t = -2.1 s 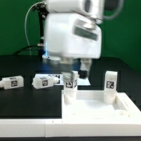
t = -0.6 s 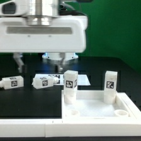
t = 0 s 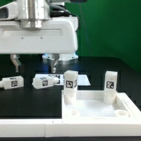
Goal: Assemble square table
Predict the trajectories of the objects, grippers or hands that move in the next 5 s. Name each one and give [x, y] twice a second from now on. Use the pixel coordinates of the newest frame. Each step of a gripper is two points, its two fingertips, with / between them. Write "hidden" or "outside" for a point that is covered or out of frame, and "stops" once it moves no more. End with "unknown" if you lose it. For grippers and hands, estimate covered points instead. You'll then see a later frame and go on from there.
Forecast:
white table leg: [45, 82] [45, 82] [45, 82] [45, 82] [45, 82] [45, 82] [45, 82] [45, 82] [44, 84] [42, 84] [42, 85]
gripper: [23, 72]/[48, 72] [21, 73]/[41, 75] [25, 72]/[42, 74] [27, 73]/[44, 76] [32, 74]/[47, 78] [33, 75]/[45, 79] [34, 81]/[46, 85] [37, 82]/[42, 84] [38, 84]/[45, 85] [35, 85]/[42, 86] [31, 85]/[45, 86]

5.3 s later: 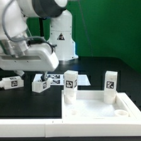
white table leg: [42, 85] [42, 85] [42, 85] [42, 85] [42, 85] [42, 85] [41, 84] [39, 78] [36, 72] [41, 68] [48, 65]
gripper: [26, 79]/[43, 79] [26, 72]/[42, 73] [27, 79]/[45, 81] [31, 78]/[47, 81] [29, 77]/[45, 81] [33, 81]/[49, 85] [37, 82]/[46, 85] [32, 73]/[40, 74] [31, 70]/[39, 71] [25, 61]/[34, 60] [49, 52]/[61, 51]

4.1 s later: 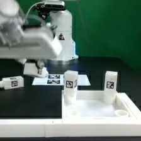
white table leg: [35, 70] [42, 67] [49, 64] [70, 62] [100, 66] [111, 77] [117, 84] [121, 89] [123, 94] [124, 97] [124, 99]
gripper: [30, 70]/[38, 70] [24, 61]/[34, 61] [52, 52]/[65, 51] [66, 53]/[80, 53] [93, 58]/[107, 57] [106, 70]/[119, 70] [110, 73]/[123, 72] [115, 81]/[128, 81] [118, 84]/[130, 84] [118, 90]/[130, 90] [115, 92]/[131, 92]

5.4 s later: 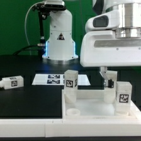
gripper: [113, 87]/outside [112, 90]/outside [120, 91]/[133, 91] [119, 91]/[131, 93] [121, 91]/[127, 95] [115, 89]/[140, 95] [112, 91]/outside [114, 92]/[138, 92] [119, 91]/[132, 93] [120, 91]/[125, 94] [117, 89]/[136, 95]

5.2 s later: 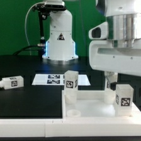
gripper: [116, 90]/outside [113, 91]/outside [121, 91]/[135, 92] [120, 91]/[132, 93] [124, 90]/[129, 93] [114, 90]/[140, 94] [110, 92]/[140, 93] [113, 93]/[136, 92] [118, 92]/[131, 92] [122, 90]/[131, 93] [124, 90]/[130, 93]

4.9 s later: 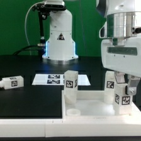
white table leg: [123, 100] [119, 99] [118, 100] stops
white square tabletop: [95, 106] [92, 103] [92, 105] stops
gripper: [124, 90]/[130, 93] [127, 90]/[125, 93] [125, 90]/[121, 95] [124, 77]/[122, 81] [124, 78]/[122, 82] [112, 66]/[113, 67] [99, 61]/[106, 59] [59, 58]/[77, 53] [47, 60]/[72, 56] [20, 68]/[46, 67] [15, 74]/[42, 72]

